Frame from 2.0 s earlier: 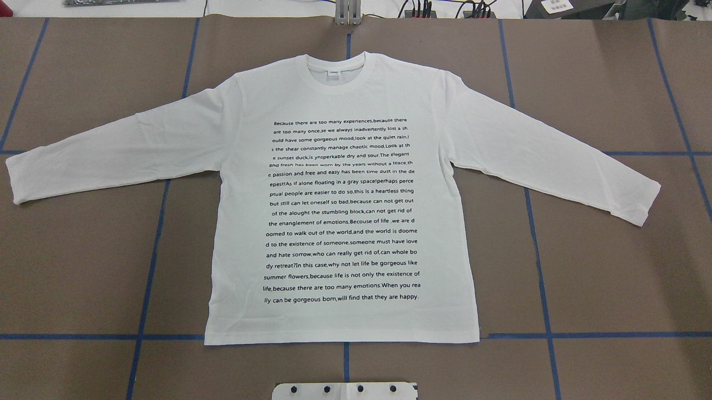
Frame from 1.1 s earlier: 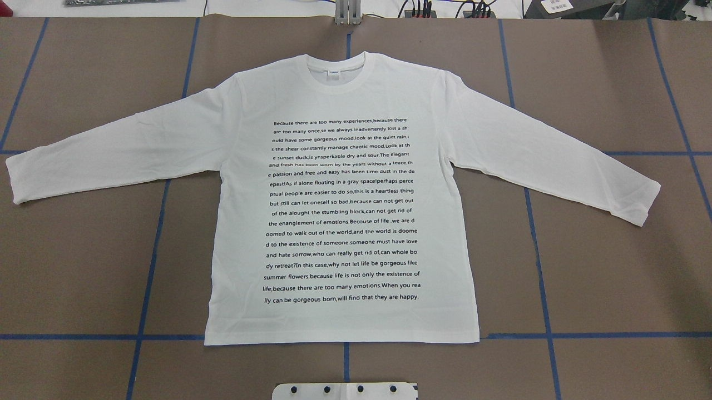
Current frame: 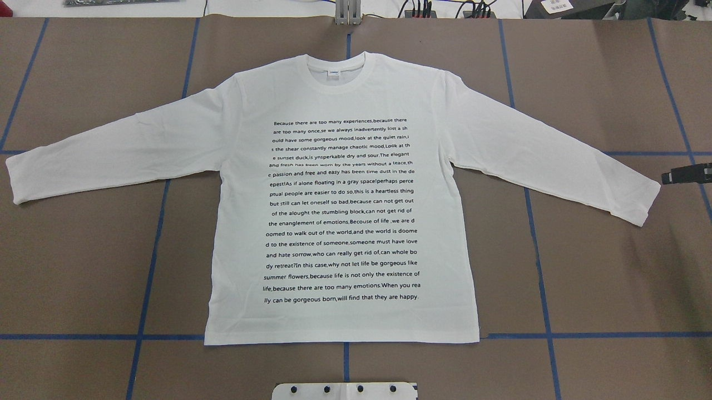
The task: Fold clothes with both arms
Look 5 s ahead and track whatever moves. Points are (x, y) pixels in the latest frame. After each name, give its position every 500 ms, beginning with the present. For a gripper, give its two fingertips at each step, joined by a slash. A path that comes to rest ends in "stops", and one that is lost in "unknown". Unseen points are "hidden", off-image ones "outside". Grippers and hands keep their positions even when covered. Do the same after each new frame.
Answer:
white long-sleeve printed shirt: (339, 193) (339, 193) (339, 193) (339, 193) (339, 193) (336, 192) (330, 192) (324, 192) (318, 194) stops
robot's right gripper: (663, 179)/(700, 177) (639, 194)/(671, 194) (633, 206)/(657, 205) (631, 214)/(652, 213) (636, 211)/(637, 211) (629, 174)/(629, 174) (559, 99)/(559, 99) (441, 71)/(441, 71) (313, 64)/(314, 64) (251, 101)/(251, 101) (237, 114)/(265, 113)

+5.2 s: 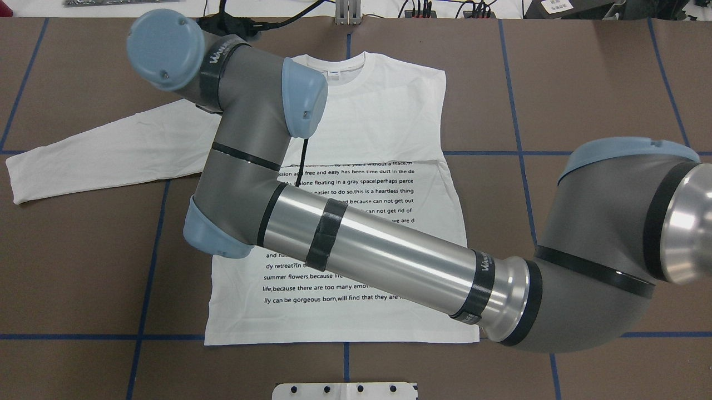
robot's left gripper: outside outside outside outside outside/(25, 178) (2, 177)/(34, 197) (9, 186)/(34, 203) (16, 192)/(31, 202) (28, 191)/(28, 191) (62, 149)/(62, 149) (132, 93)/(132, 93)
robot's right gripper: (241, 112)/(279, 112) (311, 69)/(359, 72) (460, 64)/(510, 61) (589, 97)/(638, 88) (639, 111)/(689, 100) stops

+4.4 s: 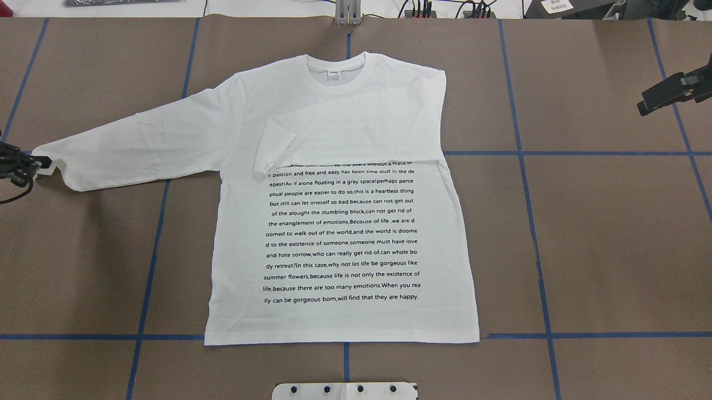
white long-sleeve printed shirt: (318, 198) (324, 199) (329, 200) (336, 202) (340, 204) stops
robot's left gripper: (48, 164)/(49, 164) (105, 106)/(105, 106) (234, 101)/(234, 101) (337, 110)/(337, 110) (386, 127)/(387, 127) (402, 158)/(407, 158) (373, 162)/(410, 167) (280, 133)/(320, 150) (193, 103)/(227, 129) (178, 102)/(211, 130) (178, 102)/(212, 129)
robot's right gripper: (642, 110)/(692, 98) (642, 110)/(692, 98) (642, 111)/(693, 99) (642, 111)/(693, 100) (642, 111)/(693, 100) (642, 111)/(692, 100) (619, 99)/(669, 89) (531, 98)/(580, 92) (441, 114)/(488, 113) (368, 123)/(411, 126) (349, 138)/(388, 141)

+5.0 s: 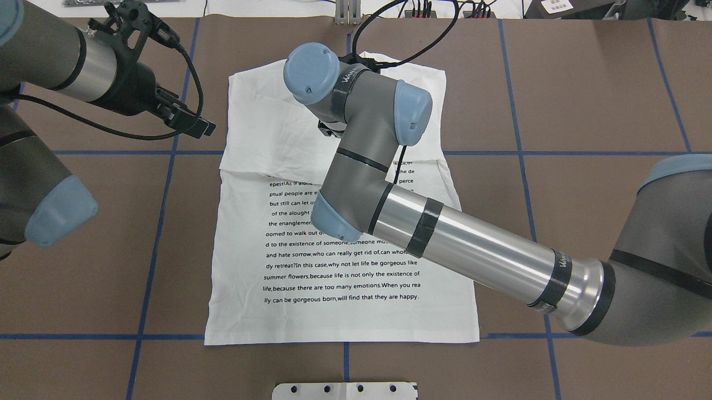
robot's right gripper: (349, 138)/(387, 142) (353, 137)/(389, 143) (359, 141)/(394, 145) (373, 146)/(408, 145) (396, 140)/(430, 131) (423, 122)/(458, 109) (377, 125)/(414, 123) (359, 143)/(385, 145) (364, 146)/(386, 148) (365, 151)/(385, 153) (371, 152)/(374, 153)

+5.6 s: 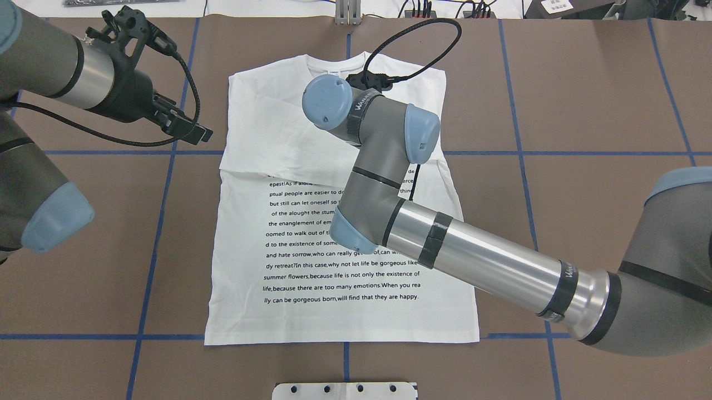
robot's left gripper: (176, 108)/(209, 135) (175, 108)/(209, 135) (176, 109)/(209, 136) (176, 110)/(210, 136) (187, 139)/(226, 156) (190, 218)/(234, 227) (204, 293)/(249, 293) (199, 308)/(243, 308) (203, 324)/(238, 325) (206, 330)/(234, 331) (209, 333)/(230, 334)
robot's right gripper: (386, 146)/(387, 146) (417, 150)/(418, 150) (432, 155)/(433, 155) (417, 148)/(440, 147) (427, 168)/(473, 168) (450, 235)/(498, 238) (466, 277)/(515, 281) (466, 281)/(514, 285) stops

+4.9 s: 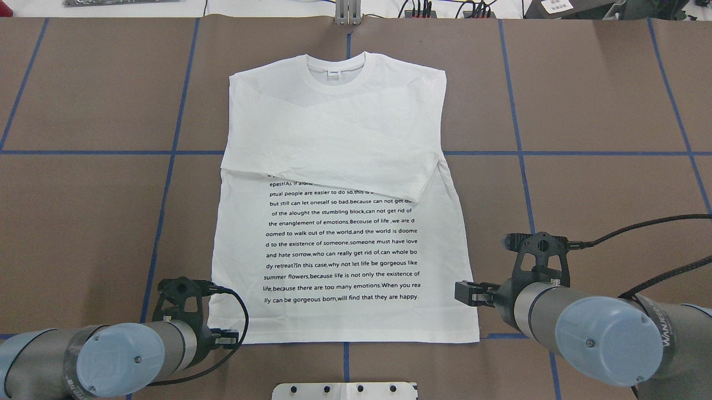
robot's left gripper: (208, 333)/(231, 333) (212, 333)/(222, 333) (219, 330)/(220, 330) (224, 330)/(225, 330) stops
robot's right gripper: (465, 286)/(513, 289) (464, 288)/(512, 291) (461, 303)/(507, 305) (467, 317)/(493, 318) (468, 326)/(487, 327) (470, 328)/(488, 328) (469, 330)/(479, 330) (470, 331)/(478, 331) (471, 327)/(486, 327) (472, 328)/(482, 328) (471, 328)/(473, 328)

